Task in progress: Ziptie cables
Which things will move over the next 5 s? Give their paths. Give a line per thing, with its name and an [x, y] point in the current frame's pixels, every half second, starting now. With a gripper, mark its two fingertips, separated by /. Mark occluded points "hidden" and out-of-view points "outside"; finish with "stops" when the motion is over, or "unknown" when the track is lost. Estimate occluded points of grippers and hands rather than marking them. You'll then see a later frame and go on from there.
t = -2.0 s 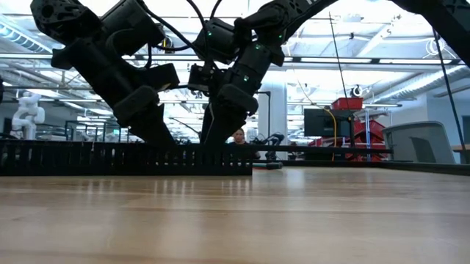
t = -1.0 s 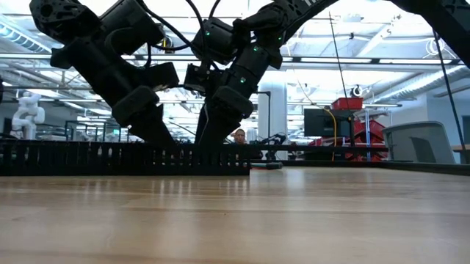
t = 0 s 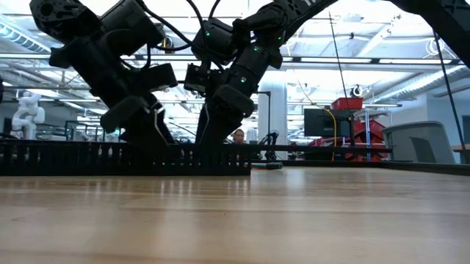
robot's left gripper: [176, 152]/[172, 160] [168, 137]/[163, 143] [158, 144]/[147, 145] [156, 139]/[156, 133] [165, 129]/[167, 114] [159, 151]/[158, 150] [164, 151]/[164, 149] [167, 152]/[168, 150] [170, 151]/[171, 149] [172, 158]/[172, 156] [173, 155]/[174, 154]
robot's right gripper: [199, 155]/[197, 154] [199, 154]/[197, 154] [199, 155]/[197, 154] [200, 155]/[198, 154] [200, 155]/[198, 154] [200, 155]/[198, 154] [202, 157]/[200, 156] [204, 158]/[202, 157] stops

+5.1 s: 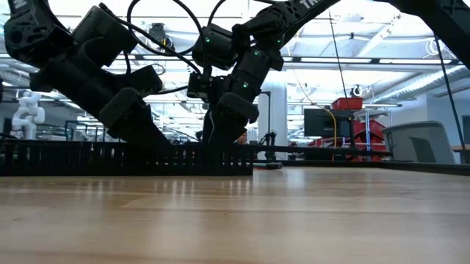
long black duct cover strip: [272, 149] [271, 149] [271, 149] [271, 149] [272, 149] [276, 149] [282, 149] stops
robot's left gripper: [174, 155]/[174, 154] [174, 155]/[174, 154] [174, 155]/[174, 154] [174, 155]/[174, 154] [174, 154]/[175, 153] [181, 146]/[182, 144] [179, 154]/[180, 153] stops
robot's right gripper: [206, 161]/[204, 160] [205, 161]/[202, 159] [205, 160]/[202, 159] [205, 160]/[202, 158] [204, 160]/[201, 158] [201, 158]/[198, 156] [207, 161]/[204, 159] [211, 160]/[208, 162] [210, 156]/[206, 158] [218, 141]/[214, 145] [217, 143]/[212, 147]

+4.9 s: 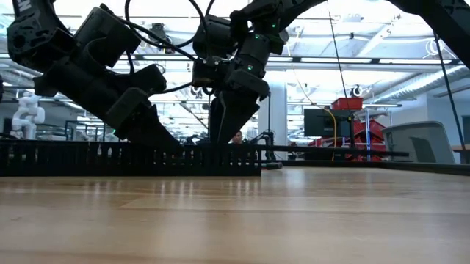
long black duct cover strip: [284, 149] [284, 149] [285, 149] [282, 148] [279, 145] [275, 143] [278, 145] [281, 148] [285, 148] [283, 147] [281, 148]
robot's right gripper: [219, 143]/[213, 147] [217, 151]/[213, 153] [217, 152]/[214, 153] [215, 151]/[211, 152] [206, 147]/[203, 149] [200, 145]/[197, 148] [198, 149]/[196, 150] [201, 151]/[198, 152] [202, 152]/[200, 153] stops

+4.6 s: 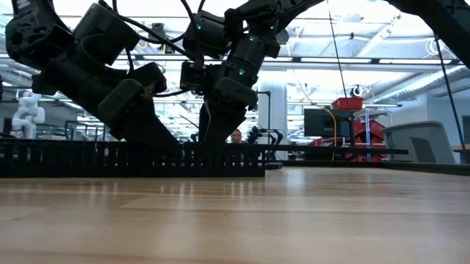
long black duct cover strip: [283, 147] [280, 148] [278, 148] [276, 148] [279, 148] [282, 148] [282, 148] [281, 148] [281, 148] [277, 147] [270, 146]
robot's left gripper: [180, 158]/[181, 152] [182, 151]/[182, 143] [168, 153]/[166, 139] [165, 156]/[166, 144] [167, 153]/[172, 148] [169, 157]/[171, 152] [175, 158]/[179, 151] [176, 156]/[179, 151] stops
robot's right gripper: [204, 153]/[201, 154] [204, 156]/[201, 156] [207, 158]/[203, 158] [207, 158]/[204, 158] [207, 158]/[204, 158] [207, 158]/[203, 158] [206, 158]/[203, 158] [206, 158]/[203, 157] [206, 157]/[203, 157] [197, 153]/[194, 153] [188, 149]/[186, 149]

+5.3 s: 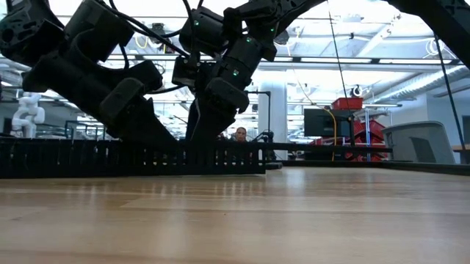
robot's left gripper: [178, 154]/[180, 150] [178, 154]/[180, 150] [180, 151]/[184, 145] [178, 134]/[179, 126] [164, 145]/[164, 137] [162, 149]/[165, 139] [161, 150]/[164, 140] [159, 152]/[161, 145] stops
robot's right gripper: [188, 149]/[185, 149] [189, 150]/[186, 149] [192, 161]/[189, 160] [194, 164]/[191, 162] [194, 165]/[191, 163] [202, 169]/[198, 167] [200, 154]/[197, 154] [214, 150]/[208, 152] [212, 143]/[206, 144] [209, 142]/[204, 143] [208, 141]/[203, 143]

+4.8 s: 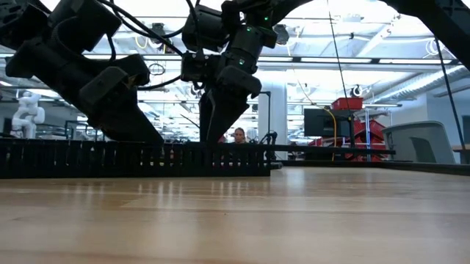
robot's left gripper: [159, 152]/[161, 144] [159, 152]/[161, 144] [159, 152]/[161, 144] [159, 152]/[161, 144] [168, 142]/[169, 134] [175, 147]/[178, 141] [173, 157]/[178, 152] [174, 155]/[179, 150] stops

